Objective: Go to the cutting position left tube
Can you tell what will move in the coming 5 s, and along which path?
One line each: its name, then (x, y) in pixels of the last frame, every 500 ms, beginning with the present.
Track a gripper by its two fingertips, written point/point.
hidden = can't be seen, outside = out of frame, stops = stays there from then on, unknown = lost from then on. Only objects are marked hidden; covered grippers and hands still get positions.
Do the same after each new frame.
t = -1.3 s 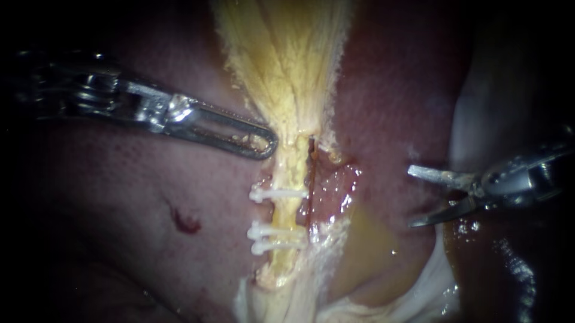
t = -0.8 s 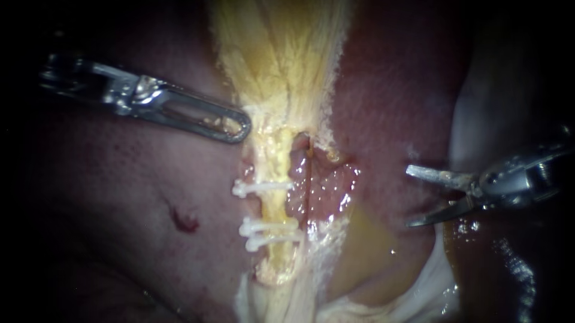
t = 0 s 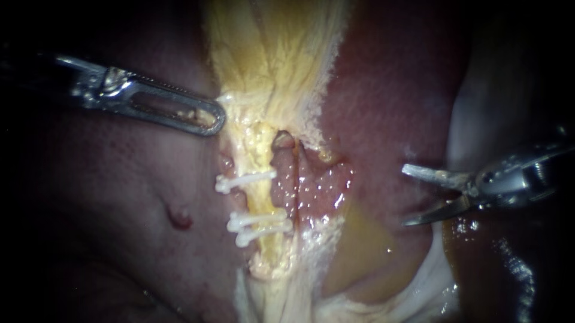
left gripper: (224, 117)/(221, 123) (229, 117)/(226, 123) (237, 116)/(234, 122) (241, 115)/(238, 121) stops
right gripper: (402, 168)/(401, 223) (349, 182)/(343, 235) (295, 193)/(289, 242) (278, 188)/(273, 232) (282, 178)/(280, 220) (282, 180)/(279, 222) (267, 190)/(266, 233) (236, 195)/(245, 238) (218, 195)/(229, 240) (210, 201)/(221, 249) (202, 208)/(214, 257)

